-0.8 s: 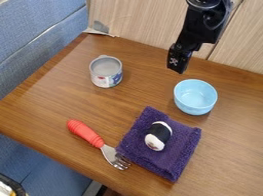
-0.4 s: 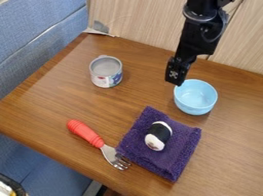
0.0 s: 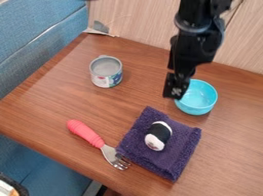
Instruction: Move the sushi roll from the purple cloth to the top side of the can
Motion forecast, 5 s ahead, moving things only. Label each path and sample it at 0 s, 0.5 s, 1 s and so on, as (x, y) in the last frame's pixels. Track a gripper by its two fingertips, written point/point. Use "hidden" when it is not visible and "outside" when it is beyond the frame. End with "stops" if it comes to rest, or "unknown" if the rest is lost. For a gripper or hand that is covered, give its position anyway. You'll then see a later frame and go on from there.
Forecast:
sushi roll: (158, 136) (158, 136) (158, 136) (158, 134) (161, 130) (155, 100) (142, 57) (130, 37) (123, 38) (123, 45) (125, 47)
black robot gripper: (172, 98)/(176, 89) (178, 134)/(172, 111) (168, 147)/(158, 122) (160, 154)/(152, 129) (162, 152)/(154, 127) (155, 120)/(149, 99) (141, 72)/(137, 57) (129, 51)/(126, 37) (123, 49)/(118, 37) (123, 57)/(117, 45) (124, 60)/(116, 47)

